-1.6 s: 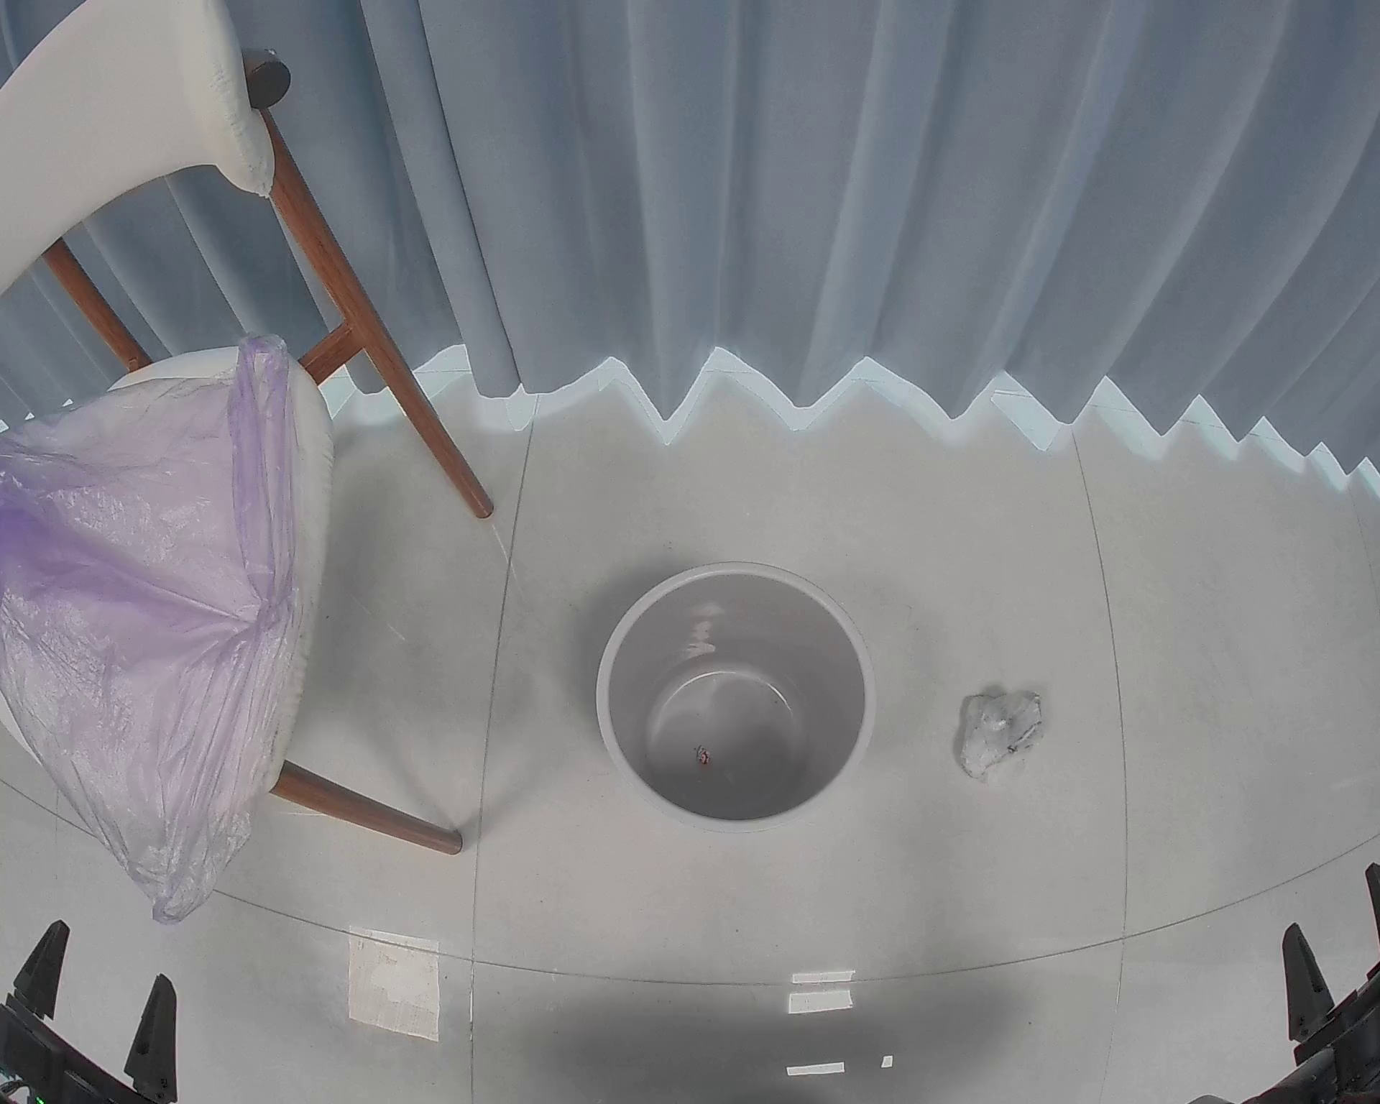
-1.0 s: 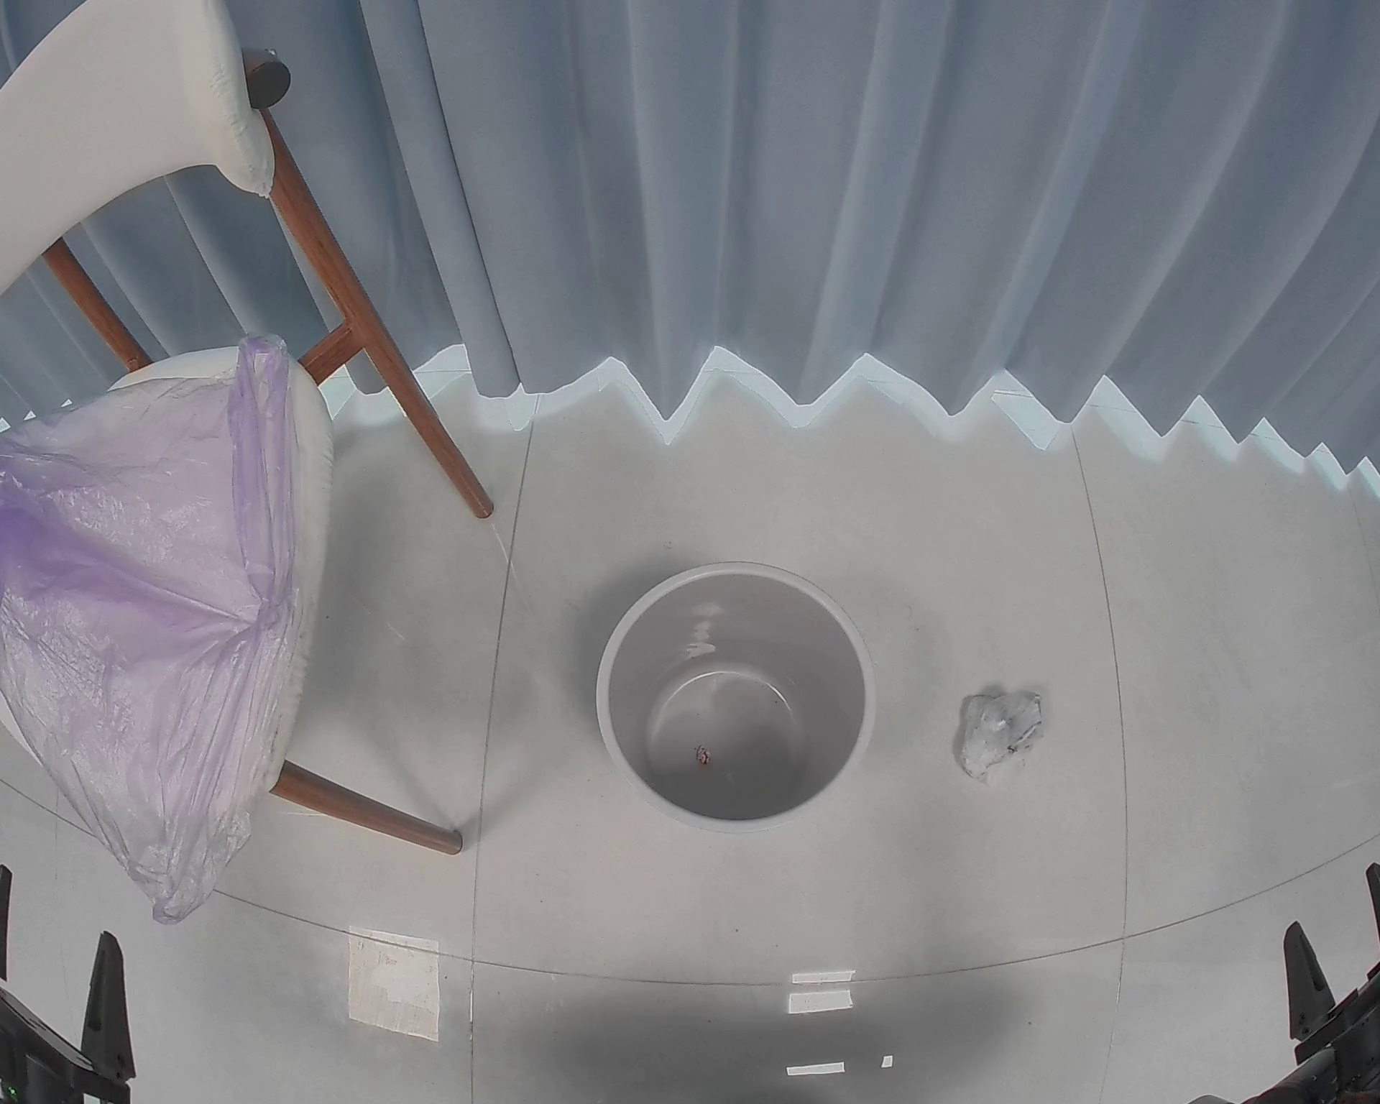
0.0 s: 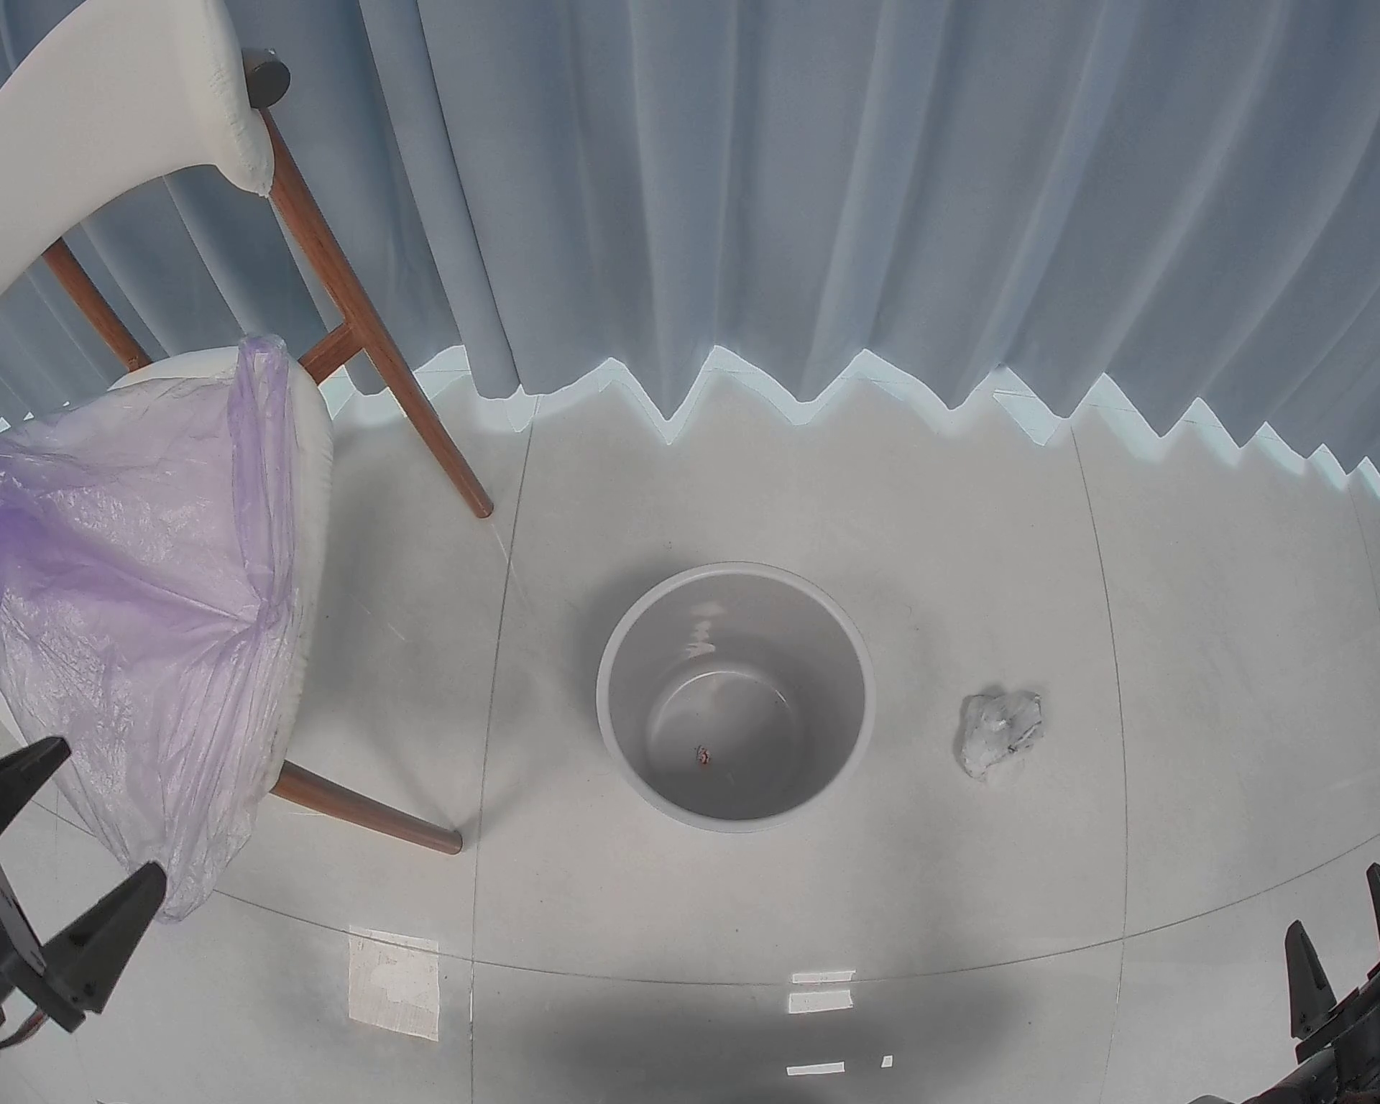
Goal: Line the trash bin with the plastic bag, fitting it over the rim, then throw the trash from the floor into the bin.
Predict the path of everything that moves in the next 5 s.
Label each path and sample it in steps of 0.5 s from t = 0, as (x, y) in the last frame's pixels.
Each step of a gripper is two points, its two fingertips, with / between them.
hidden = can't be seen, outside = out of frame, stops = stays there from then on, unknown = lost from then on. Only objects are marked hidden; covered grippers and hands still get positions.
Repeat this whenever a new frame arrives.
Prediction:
purple plastic bag: (147, 612) (147, 612) (147, 612) (147, 612) (145, 612) (134, 607) (129, 588) (213, 569) (396, 580) (595, 632) (656, 667)
robot's left gripper: (64, 745)/(153, 872) (131, 578)/(242, 642) (195, 544)/(317, 591) (216, 555)/(339, 598) (219, 559)/(330, 596) (256, 585)/(262, 587) (234, 540)/(241, 542) (313, 502)/(319, 506) (555, 562)/(562, 570) (763, 618)/(773, 627) (658, 576)/(665, 583)

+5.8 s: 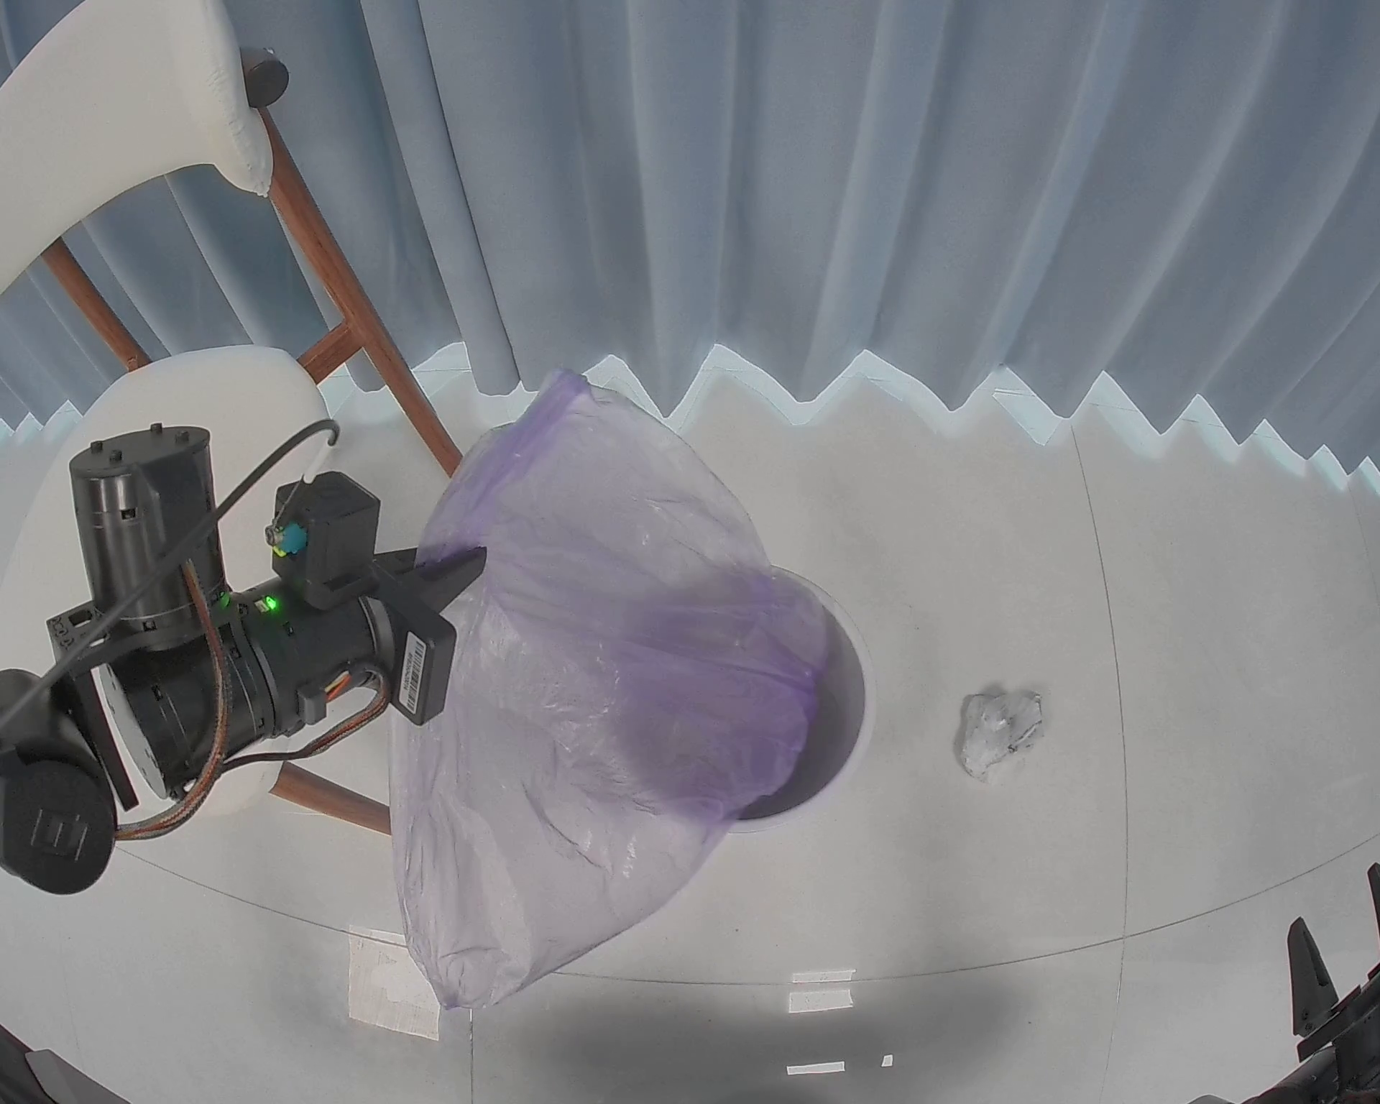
purple plastic bag: (591, 679) (632, 703) (666, 724) (674, 730) (687, 739) (702, 748) (719, 756) (733, 762) (730, 764) (731, 760) (738, 747)
robot's left gripper: (474, 554)/(480, 559) (616, 616)/(622, 623) (648, 696)/(655, 702) (716, 645)/(723, 650) (753, 707)/(759, 712) (754, 733)/(760, 739) (788, 762)/(794, 768) (792, 781)/(798, 786) (784, 780)/(790, 786) (777, 774)/(783, 779) (727, 705)/(828, 776)
robot's right gripper: (1299, 924)/(1371, 875) (1299, 924)/(1371, 875) (1299, 924)/(1371, 875) (1294, 929)/(1370, 875) (1345, 877)/outside (1295, 729)/(1327, 728) (1021, 651)/(1095, 700) (863, 654)/(959, 700) (836, 661)/(923, 700) (852, 695)/(858, 697) (876, 618)/(882, 620)

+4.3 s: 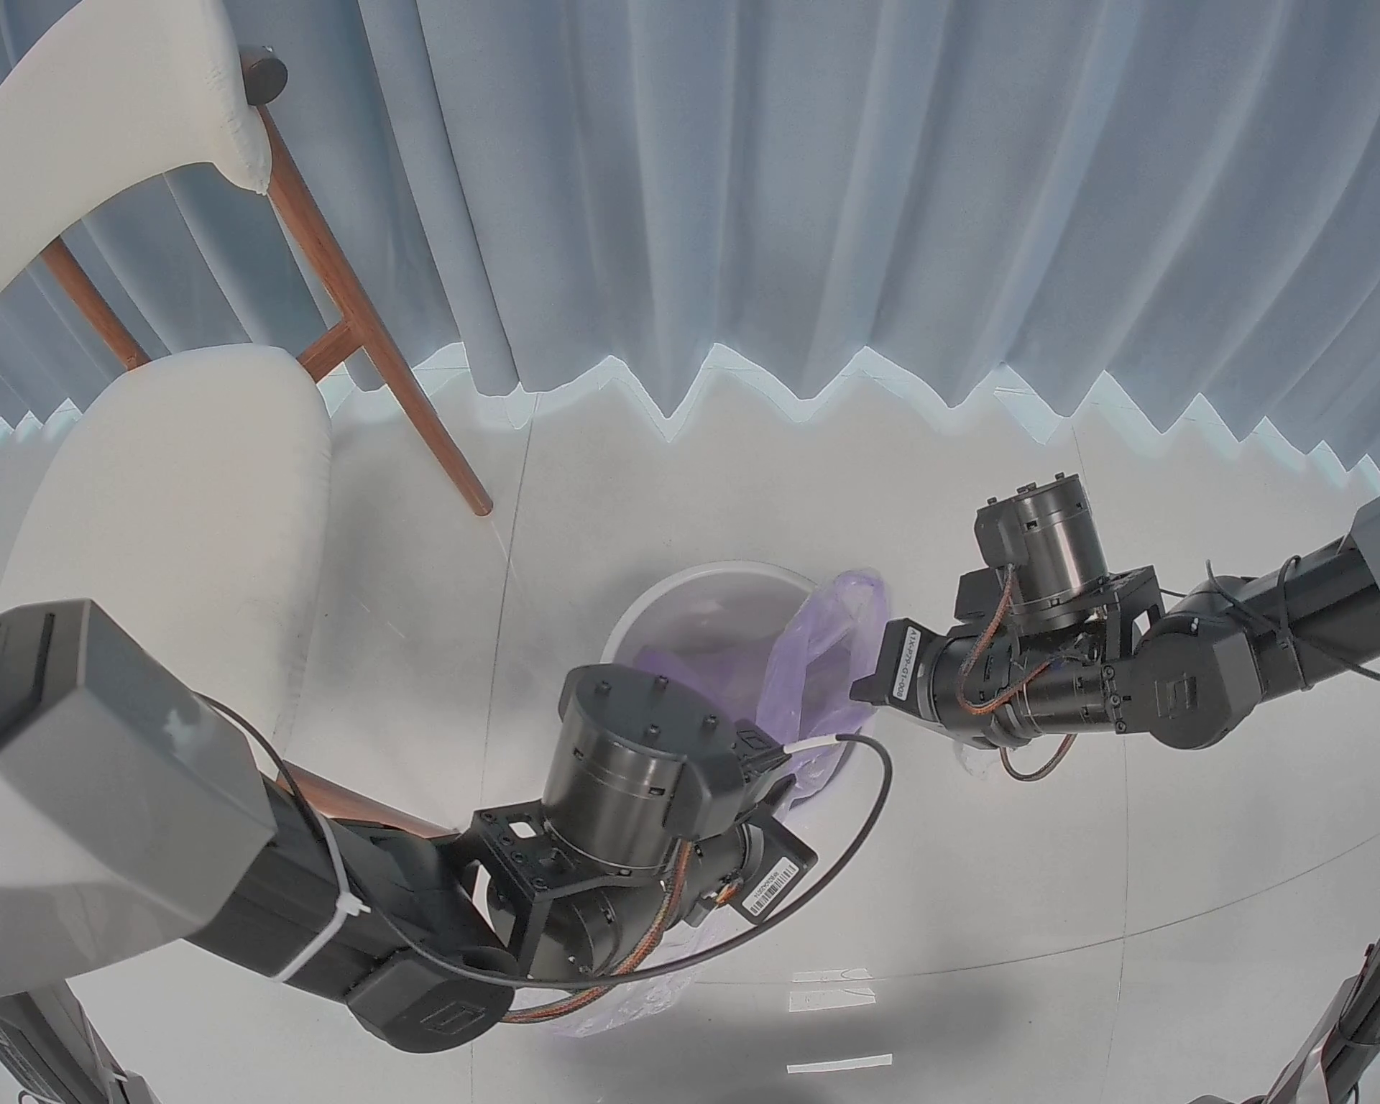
purple plastic bag: (729, 766) (736, 752) (732, 737) (715, 722) (712, 721) (718, 729) (718, 729) (720, 722) (726, 708) (735, 699) (738, 720)
robot's left gripper: (779, 774)/(785, 780) (780, 757)/(795, 768) (625, 652)/(756, 732) (536, 650)/(671, 731) (477, 615)/(616, 688) (499, 637)/(638, 719) (498, 701)/(627, 792) (573, 711)/(650, 764) (594, 720)/(600, 724) (606, 676)/(612, 678) (590, 677)/(596, 679)
robot's right gripper: (859, 697)/(864, 699) (852, 658)/(858, 660) (900, 588)/(906, 589) (906, 603)/(911, 604) (907, 615)/(912, 616) (907, 618)/(912, 619) (904, 606)/(910, 606) (906, 609)/(911, 610) (911, 608)/(916, 609) (933, 682)/(937, 682) (930, 699)/(935, 699)

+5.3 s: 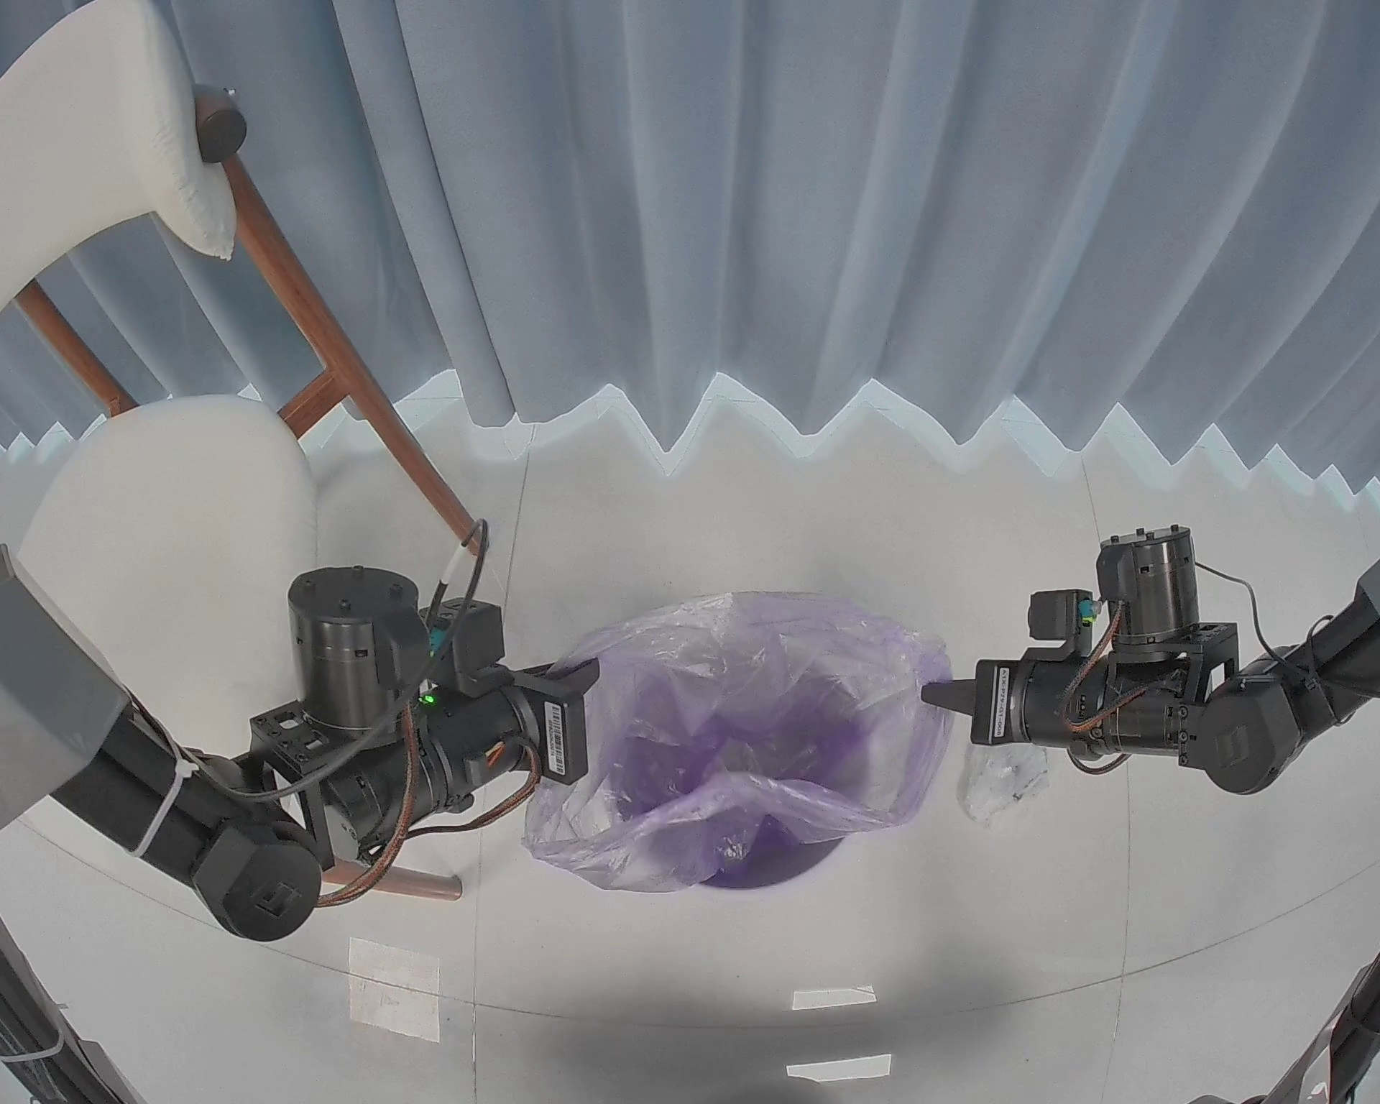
purple plastic bag: (740, 733) (743, 727) (746, 722) (743, 713) (737, 735) (736, 775) (737, 799) stops
robot's left gripper: (587, 666)/(594, 668) (614, 670)/(620, 669) (621, 644)/(627, 644) (587, 601)/(592, 599) (575, 670)/(580, 669) (560, 771)/(564, 770) (562, 822)/(567, 822) (510, 833)/(593, 834) (447, 813)/(541, 790) (499, 758)/(607, 794) (604, 776)/(707, 828)
robot's right gripper: (928, 698)/(933, 697) (934, 700)/(939, 700) (944, 659)/(948, 659) (936, 619)/(940, 619) (922, 655)/(926, 655) (923, 705)/(928, 706) (932, 735)/(936, 735) (917, 737)/(973, 739) (946, 674)/(999, 716) (944, 684)/(999, 728) (948, 714)/(1007, 755)

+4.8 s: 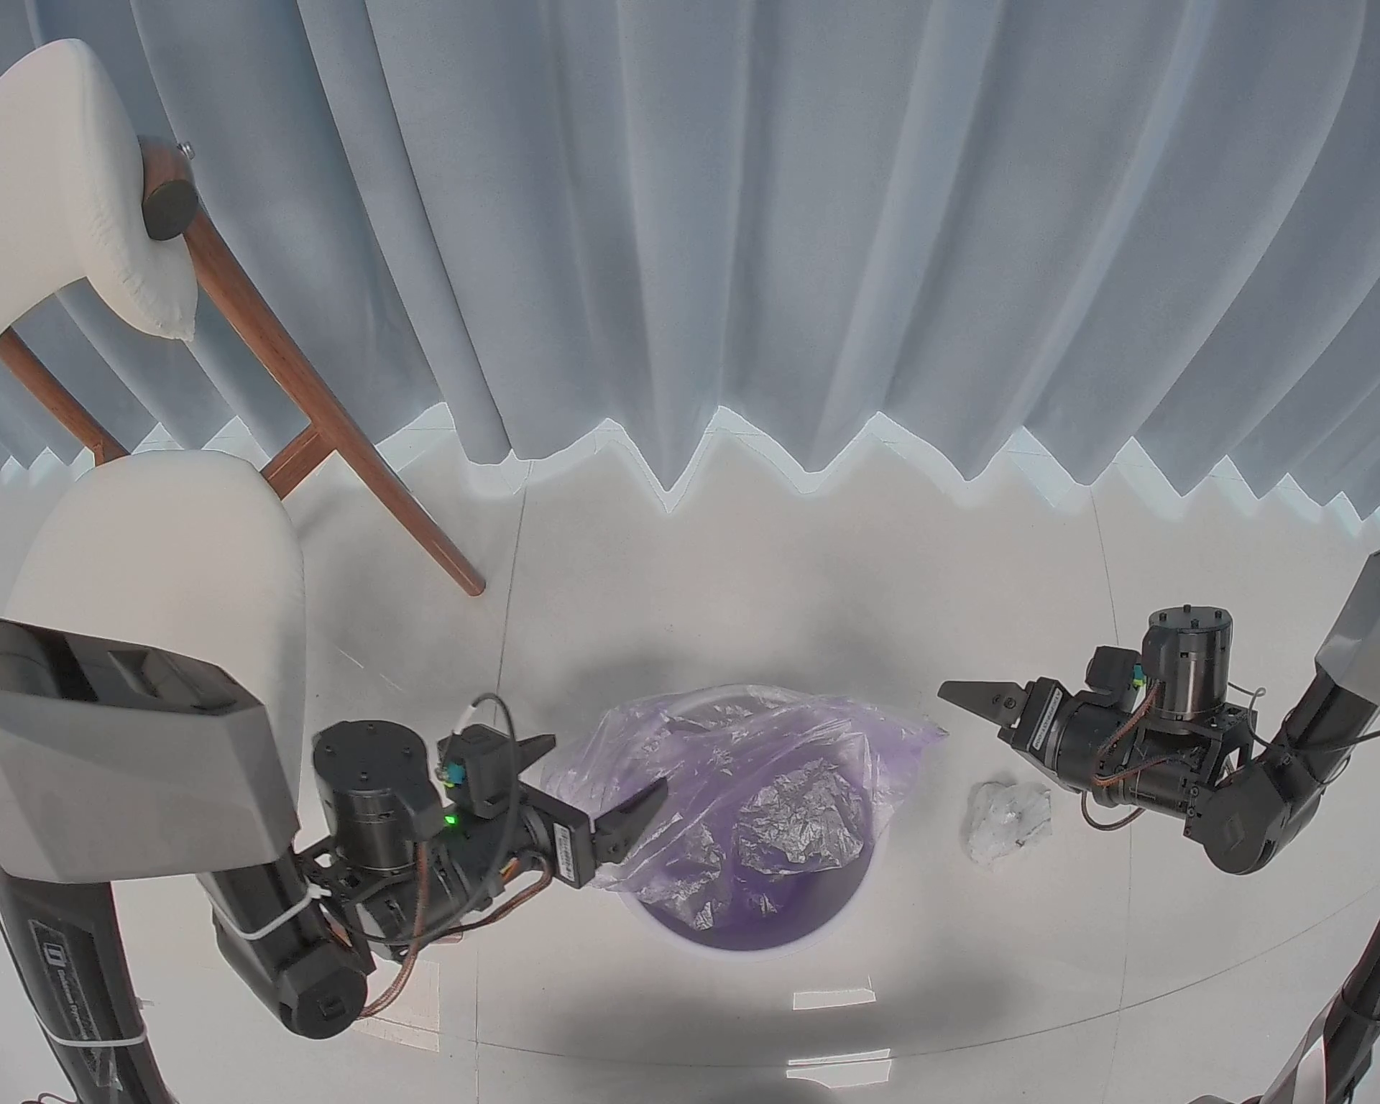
purple plastic bag: (737, 800) (734, 800) (727, 803) (717, 807) (712, 797) (707, 788) (706, 768) (718, 712) (726, 692) stops
robot's left gripper: (553, 742)/(658, 786) (655, 856)/(677, 870) (650, 953)/(655, 957) (667, 963)/(672, 967) (677, 970)/(681, 974) (677, 966)/(681, 970) (667, 981)/(671, 985) (670, 928)/(675, 932) (717, 891)/(722, 895) (741, 918)/(746, 922) (753, 923)/(758, 927)
robot's right gripper: (946, 696)/(1004, 739) (951, 724)/(1009, 764) (930, 741)/(986, 795) (795, 703)/(872, 768) (756, 712)/(838, 758) (802, 735)/(808, 738) (828, 760)/(833, 763) (873, 700)/(877, 703) (906, 647)/(911, 650) (836, 609)/(921, 606) (858, 637)/(863, 636)

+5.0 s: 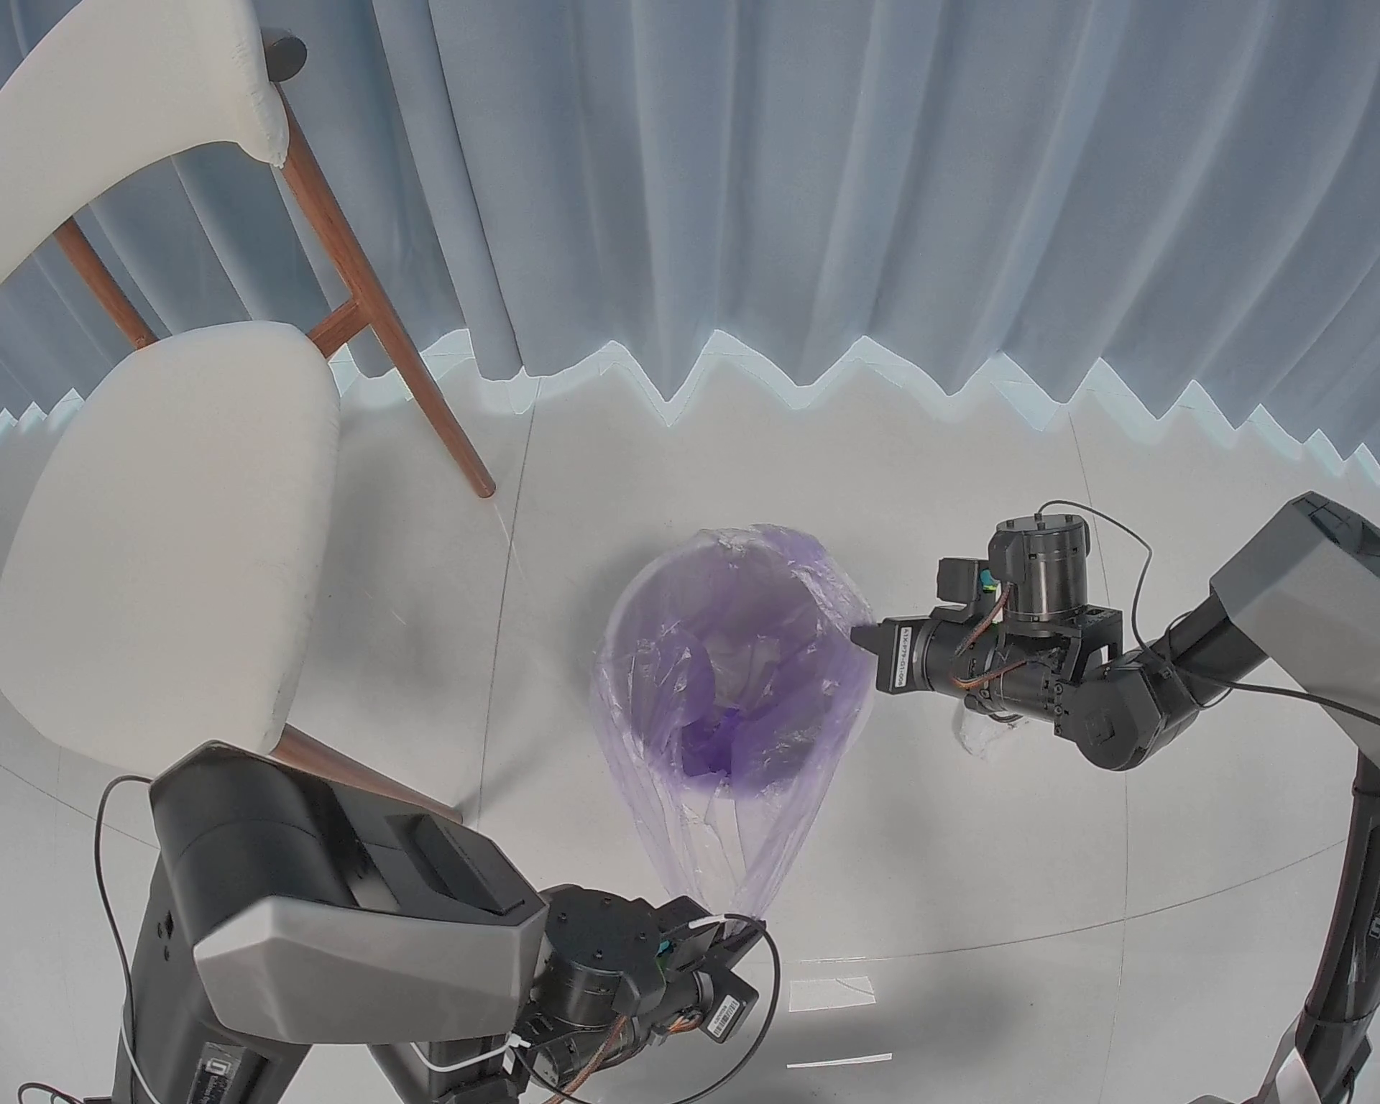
robot's left gripper: (753, 923)/(758, 927) (804, 898)/(809, 902) (801, 902)/(805, 905) (763, 878)/(767, 880) (757, 876)/(762, 879) (720, 864)/(810, 918) (603, 860)/(722, 896) (467, 866)/(562, 839) (513, 809)/(600, 768) (552, 757)/(634, 725) (562, 768)/(566, 767)
robot's right gripper: (858, 637)/(863, 636) (931, 617)/(936, 617) (924, 649)/(929, 649) (903, 667)/(907, 667) (897, 644)/(966, 663) (1027, 654)/(1091, 688) (1147, 641)/(1201, 688) (1205, 638)/(1255, 689) (1234, 661)/(1281, 710) (1253, 653)/(1301, 695) (1252, 669)/(1302, 708)

